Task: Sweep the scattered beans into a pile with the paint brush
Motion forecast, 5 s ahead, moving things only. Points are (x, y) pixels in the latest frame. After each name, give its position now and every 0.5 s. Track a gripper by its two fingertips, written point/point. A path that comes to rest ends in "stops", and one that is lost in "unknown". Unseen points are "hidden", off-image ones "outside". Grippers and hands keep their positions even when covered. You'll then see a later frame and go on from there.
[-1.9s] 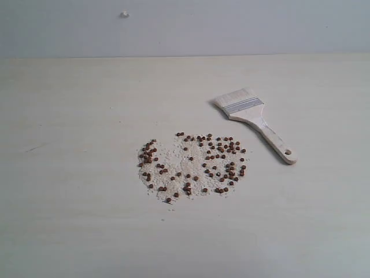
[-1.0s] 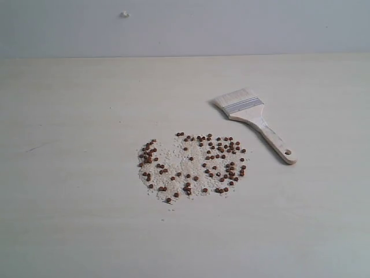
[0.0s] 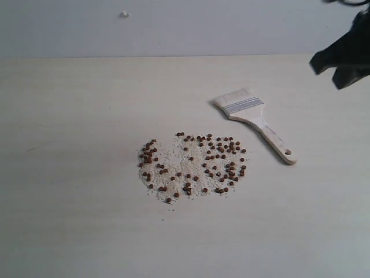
wooden paint brush: (253, 120) (253, 120) (253, 120) (251, 121) (257, 119) (276, 83) (247, 68) (228, 58) (226, 61) (220, 69) (215, 77)
robot's left gripper: outside outside outside outside outside outside (19, 13)/(72, 97) (159, 21)/(164, 79) (208, 26)/(195, 71) (212, 40)/(205, 61) (203, 54)/(201, 63)
robot's right gripper: (335, 84)/(336, 84) (262, 128)/(283, 115) (252, 132)/(271, 119) (249, 137)/(266, 126) (263, 132)/(273, 126) (281, 94)/(293, 87) (238, 71)/(250, 68) (234, 69)/(246, 67) (228, 67)/(240, 65) (228, 66)/(240, 65) (209, 41)/(232, 38)

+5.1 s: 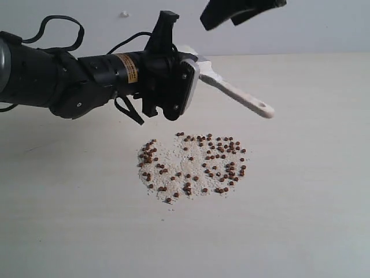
wooden paint brush: (214, 78) (150, 50) (87, 22) (122, 46) (124, 45) (125, 45) (125, 43) (123, 38) (124, 38) (129, 37) (137, 39)
robot's left gripper: (197, 59)/(195, 67) (130, 57)/(134, 64) (91, 31)/(94, 36) (132, 68)/(133, 73) (135, 69)/(136, 75) (135, 68)/(136, 73) (135, 66)/(136, 72) (134, 58)/(136, 63) (136, 58)/(138, 62) (143, 59)/(145, 63) (150, 61)/(152, 65)
robot's right gripper: (204, 22)/(232, 18) outside outside (141, 36)/(149, 19) (139, 26)/(148, 13) (104, 28)/(113, 11) (102, 18)/(111, 3) (114, 3)/outside outside (115, 13)/(125, 1) (116, 16)/(124, 5)

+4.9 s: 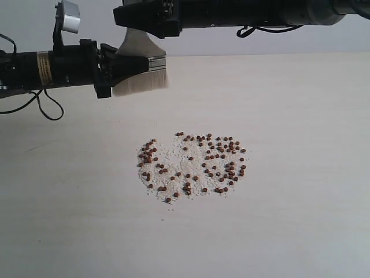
wooden paint brush: (136, 39) (138, 39) (140, 39) (195, 24) (281, 2) (283, 4) (296, 7) (328, 10) hidden hidden (353, 61)
robot's left gripper: (149, 61)/(152, 65) (151, 61)/(153, 65) (148, 52)/(156, 68) (130, 36)/(142, 55) (93, 28)/(93, 28) outside outside outside stops
robot's right gripper: (116, 16)/(124, 4) (120, 12)/(122, 8) (122, 12)/(124, 9) (179, 2)/outside outside outside outside outside outside (304, 9)/(315, 4) (323, 7)/(334, 3)

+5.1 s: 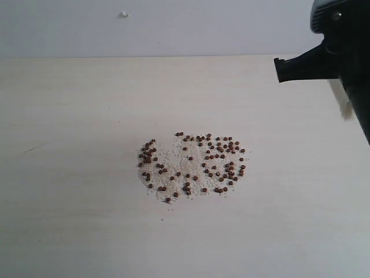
wooden paint brush: (353, 61) hidden (365, 46) (353, 56) (304, 86) (246, 113) (205, 113) (218, 80) (223, 74) (228, 68) (237, 76)
robot's right gripper: (331, 2)/outside outside outside (340, 29)/(348, 22) (278, 62)/(285, 57) (232, 98)/(238, 94) (189, 91)/(195, 89) (207, 63)/(213, 59) (187, 87)/(192, 83) (157, 82)/(162, 78) (246, 57)/(253, 54)

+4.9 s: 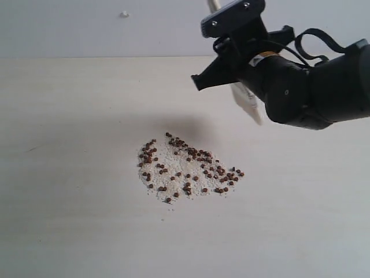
wooden paint brush: (232, 64) (257, 124) (230, 133) (204, 105) (229, 129) (222, 144) (199, 143) (169, 127) (138, 106) (119, 107) (138, 114)
brown beans mixed with white grains: (186, 169) (186, 169) (183, 169) (178, 169) (177, 169) stops
robot's right gripper: (222, 47)/(229, 44) (261, 107)/(268, 105) (227, 114)/(234, 112) (186, 91)/(192, 89) (244, 101)/(252, 99) (217, 123)/(224, 121) (194, 118)/(201, 117) (189, 92)/(196, 90) (136, 92)/(142, 87) (111, 74)/(119, 74) (126, 86)/(133, 85)

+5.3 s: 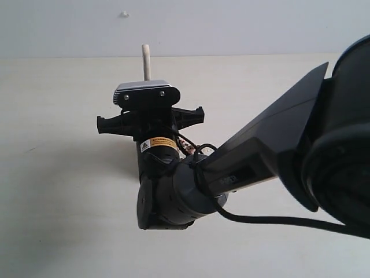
wooden paint brush: (150, 119) (142, 111) (147, 121) (152, 110) (142, 104) (169, 107) (142, 114) (123, 126) (136, 153) (156, 152) (174, 140)
brown beans mixed with white grains: (176, 169) (176, 169) (177, 169) (179, 169) (180, 169) (182, 170) hidden hidden (182, 170) (184, 170) (187, 170)
robot's right gripper: (144, 88)/(151, 88) (131, 78)/(137, 80) (151, 94)/(158, 93) (149, 73)/(156, 72) (141, 72)/(147, 72) (177, 83)/(183, 84) (145, 54)/(152, 53) (97, 112)/(104, 108) (122, 133)/(129, 132) (144, 122)/(150, 121) (159, 102)/(165, 101)

